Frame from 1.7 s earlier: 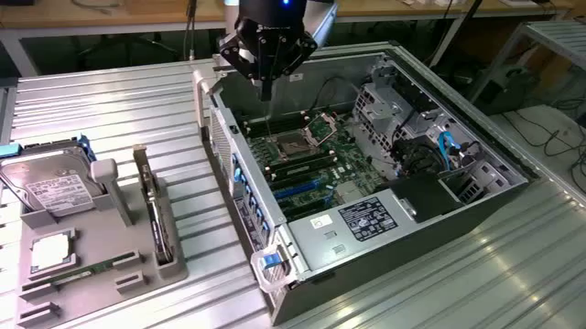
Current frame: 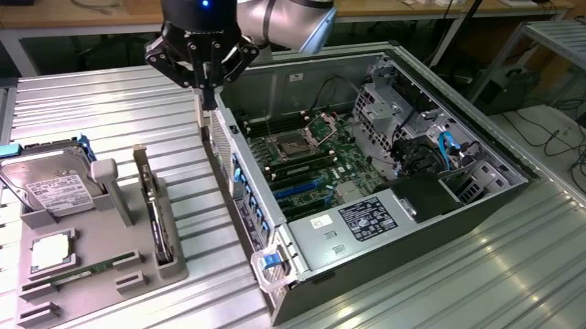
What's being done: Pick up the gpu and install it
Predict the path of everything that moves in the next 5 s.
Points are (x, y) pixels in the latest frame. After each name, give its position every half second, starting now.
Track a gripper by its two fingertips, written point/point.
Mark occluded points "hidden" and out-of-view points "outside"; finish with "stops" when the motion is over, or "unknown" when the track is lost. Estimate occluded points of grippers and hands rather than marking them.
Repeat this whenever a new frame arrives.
gripper: (212, 106)/(212, 106) (198, 108)/(198, 108) (187, 110)/(186, 110) (173, 113)/(172, 113) (163, 116)/(162, 116) (159, 120)/(159, 120) (152, 123)/(152, 123) (142, 126)/(142, 126) (130, 130)/(130, 130) (121, 132)/(121, 132) (121, 132)/(121, 132)

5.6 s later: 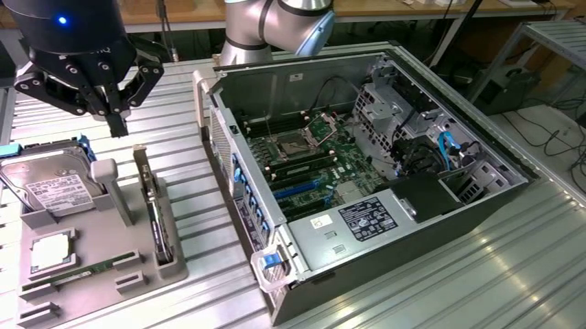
gripper: (121, 132)/(121, 132) (126, 132)/(117, 133) (136, 129)/(106, 135) (144, 128)/(96, 137) (148, 139)/(97, 149) (149, 144)/(99, 154) (151, 148)/(100, 159) (152, 152)/(102, 163) (153, 157)/(103, 168) (154, 162)/(105, 173) (155, 167)/(106, 178)

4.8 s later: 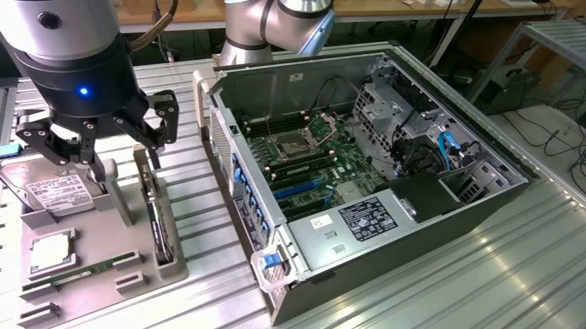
gripper: (155, 165)/(106, 176) (156, 169)/(107, 181) (157, 173)/(109, 184) (158, 176)/(111, 187) (159, 179)/(112, 190) (160, 180)/(113, 192) (160, 183)/(114, 194) (161, 185)/(115, 197) (162, 188)/(116, 199) (163, 191)/(117, 202) (164, 194)/(118, 206)

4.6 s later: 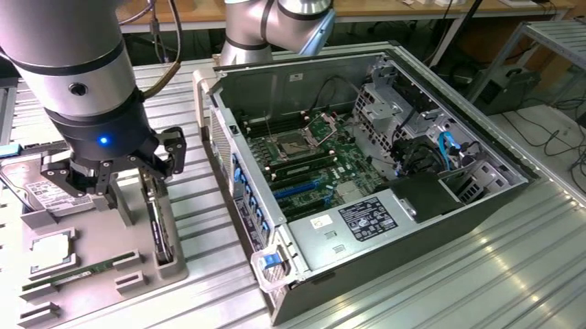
gripper: (163, 191)/(117, 203) (164, 195)/(119, 206) (165, 197)/(120, 209) (165, 200)/(121, 212) (169, 204)/(125, 216) (171, 208)/(128, 220) (172, 210)/(130, 222) (172, 212)/(132, 224) (173, 213)/(134, 225) (173, 215)/(135, 227) (174, 218)/(136, 230)

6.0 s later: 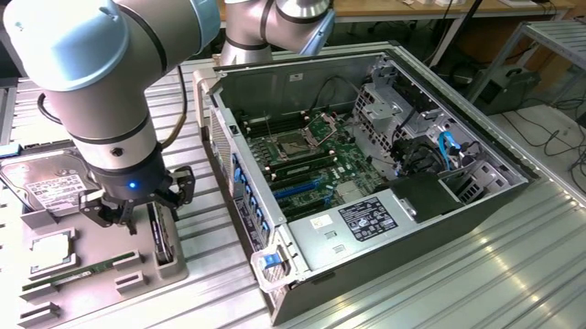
graphics card: (157, 216) (157, 216) (157, 216) (156, 216) (156, 216) (155, 215) (154, 214) (153, 212) (152, 210) stops
gripper: (174, 218)/(137, 230) (172, 219)/(139, 228) (168, 220)/(143, 228) (164, 223)/(149, 228) (162, 223)/(150, 227) (162, 223)/(150, 227) (161, 220)/(148, 223) (161, 218)/(148, 222) (160, 217)/(147, 220) (159, 214)/(146, 218) (159, 212)/(145, 216)

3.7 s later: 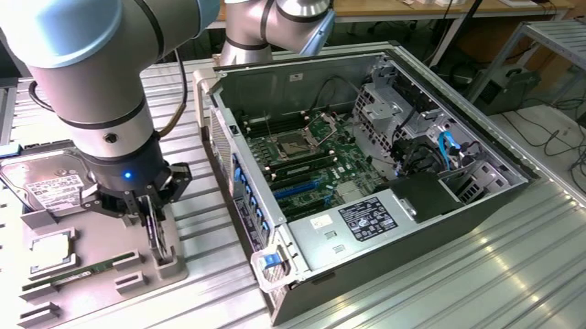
graphics card: (153, 211) (152, 209) (151, 207) (149, 205) (148, 202) (146, 198) (144, 194) (142, 190) (140, 186) (138, 183) (136, 179)
gripper: (160, 218)/(148, 221) (160, 216)/(147, 219) (159, 213)/(146, 217) (158, 211)/(145, 214) (156, 206)/(143, 210) (155, 203)/(141, 207) (154, 198)/(140, 202) (152, 194)/(138, 198) (151, 191)/(136, 195) (150, 187)/(135, 191) (149, 184)/(134, 188)

